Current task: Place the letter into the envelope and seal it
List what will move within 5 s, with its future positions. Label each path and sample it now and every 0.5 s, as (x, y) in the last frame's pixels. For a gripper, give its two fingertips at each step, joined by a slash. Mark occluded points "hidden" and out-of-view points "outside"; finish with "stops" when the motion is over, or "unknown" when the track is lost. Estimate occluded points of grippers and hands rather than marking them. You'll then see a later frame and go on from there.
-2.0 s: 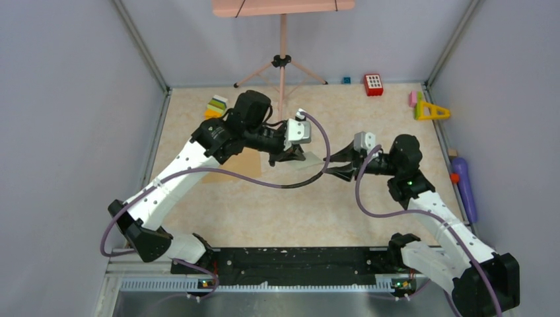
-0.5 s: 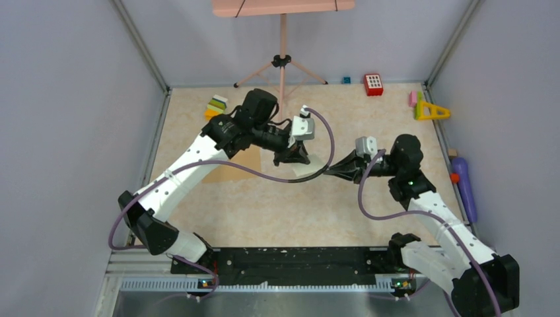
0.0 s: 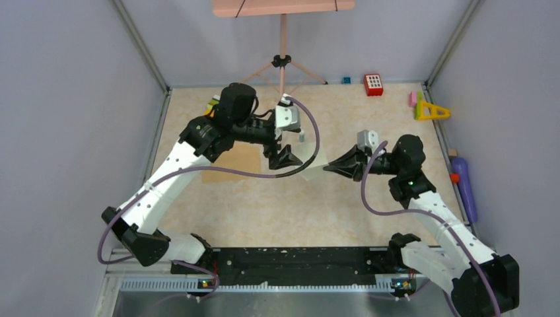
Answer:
cream folded letter: (311, 161) (313, 158) (318, 160) stops
robot's left gripper: (300, 131)/(303, 162) (314, 143)/(312, 175) (318, 152)/(317, 179) (317, 165)/(317, 165) (315, 165)/(315, 165) (316, 166)/(316, 166) (320, 156)/(320, 168) (322, 164)/(322, 164) stops
robot's right gripper: (323, 166)/(323, 166) (325, 158)/(325, 158) (325, 159)/(325, 159) (325, 160)/(325, 160) (330, 170)/(332, 150) (329, 165)/(329, 163) (329, 164)/(329, 163) (329, 166)/(329, 162) (327, 169)/(328, 154) (326, 161)/(326, 161) (326, 166)/(326, 160)

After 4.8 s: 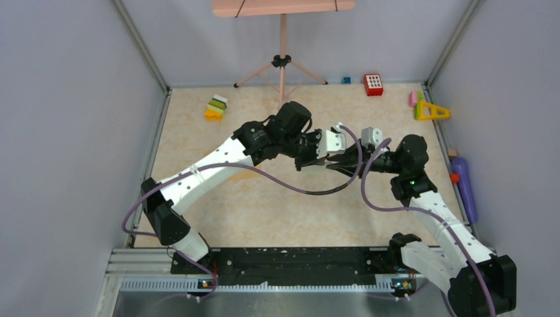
cream folded letter: (319, 161) (319, 161) (319, 161) (319, 162) (318, 162) (318, 162) (318, 162) (316, 161) (318, 158) (322, 154) (325, 150)
robot's left gripper: (323, 163)/(323, 163) (323, 163)/(323, 163) (323, 164)/(323, 164) (322, 163)/(322, 163) (325, 156)/(325, 170) (324, 159)/(324, 164) (318, 153)/(318, 177) (309, 162)/(309, 162) (302, 154)/(302, 169) (301, 161)/(301, 161) (302, 153)/(302, 153)
robot's right gripper: (326, 165)/(326, 159) (326, 167)/(326, 161) (326, 165)/(326, 164) (326, 169)/(326, 158) (326, 164)/(326, 164) (326, 164)/(326, 164) (326, 164)/(326, 164) (326, 164)/(326, 164) (327, 165)/(327, 165) (327, 173)/(328, 157) (332, 155)/(341, 131)

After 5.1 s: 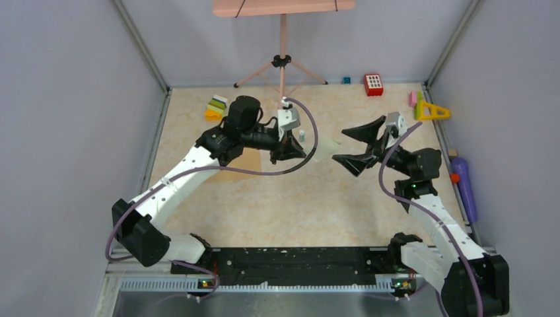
brown paper envelope: (232, 164) (232, 164) (232, 164) (232, 164) (232, 164) (232, 164) (232, 164) (232, 163) (234, 162) (249, 170) (263, 183)
robot's left gripper: (306, 154)/(306, 154) (315, 155)/(315, 155) (316, 152)/(316, 152) (316, 154)/(316, 154) (314, 150)/(315, 161) (245, 115)/(265, 125) (222, 155)/(242, 155) (226, 159)/(246, 158) (233, 154)/(252, 156) (251, 159)/(265, 169) (269, 174)/(277, 188)
robot's right gripper: (333, 154)/(342, 130) (332, 155)/(337, 131) (325, 150)/(328, 137) (325, 147)/(327, 140) (326, 144)/(326, 143) (329, 143)/(329, 143) (328, 146)/(328, 146) stops

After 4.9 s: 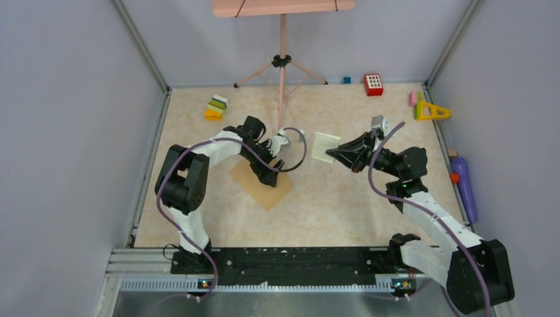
cream folded letter: (326, 147) (326, 146) (336, 138) (331, 141) (327, 146) (313, 159) (307, 170) (303, 176) (305, 178) (305, 181) (305, 186)
brown paper envelope: (262, 182) (274, 191) (274, 191) (274, 191) (276, 191) (283, 193) (283, 193) (283, 193) (288, 193) stops
robot's left gripper: (267, 172)/(276, 186) (281, 183)/(285, 200) (274, 147)/(284, 167) (239, 173)/(256, 181) (245, 178)/(261, 183) (266, 167)/(280, 172) (259, 177)/(273, 179) (263, 185)/(275, 184) (266, 199)/(278, 195) (268, 199)/(281, 195) (269, 194)/(282, 191)
robot's right gripper: (327, 149)/(327, 149) (328, 148)/(328, 148) (337, 139)/(337, 139) (332, 143)/(332, 143) (329, 146)/(329, 145) (316, 161)/(316, 160) (312, 172)/(312, 172) (304, 176)/(304, 176) (305, 181)/(305, 181) (306, 183)/(306, 183) (306, 188)/(306, 188)

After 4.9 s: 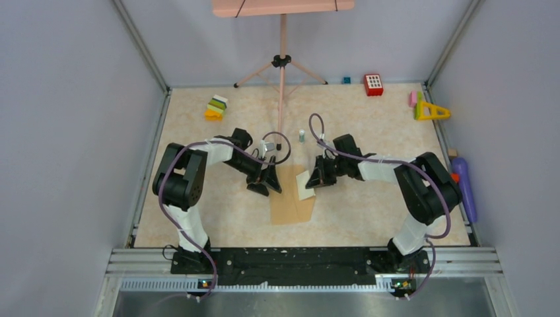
brown paper envelope: (291, 194) (293, 194) (295, 193) (295, 193) (299, 191) stops
robot's left gripper: (269, 194)/(281, 191) (272, 195)/(284, 191) (273, 195)/(285, 192) (273, 195)/(286, 192) (273, 195)/(286, 192) (275, 189)/(287, 187) (279, 186)/(291, 184) stops
robot's right gripper: (306, 187)/(306, 187) (305, 191)/(305, 191) (303, 190)/(303, 190) (300, 193)/(301, 193) (298, 188)/(305, 189) (299, 187)/(307, 187) (298, 186)/(307, 187) (301, 184)/(311, 184) (306, 181)/(315, 179) (301, 183)/(310, 181) (301, 183)/(310, 182)

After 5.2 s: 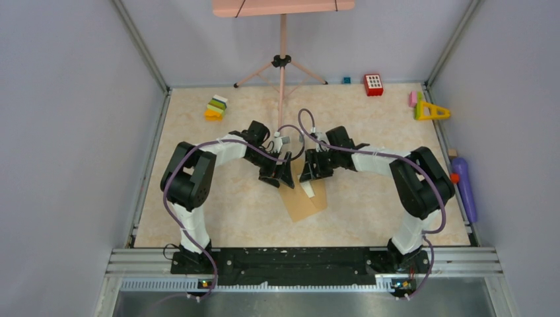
robot's left gripper: (280, 186)/(294, 187) (280, 186)/(294, 187) (280, 186)/(294, 187) (280, 186)/(294, 187) (280, 186)/(294, 187) (280, 187)/(294, 187) (280, 186)/(294, 187) (281, 184)/(294, 186) (273, 171)/(285, 179) (272, 185)/(284, 191) (276, 178)/(289, 182)
robot's right gripper: (300, 181)/(309, 179) (296, 181)/(305, 180) (294, 182)/(303, 180) (294, 181)/(302, 180) (293, 180)/(302, 178) (291, 179)/(300, 177) (295, 174)/(305, 172) (308, 167)/(317, 163) (323, 159)/(333, 155) (318, 129)/(328, 125) (306, 117)/(317, 113)

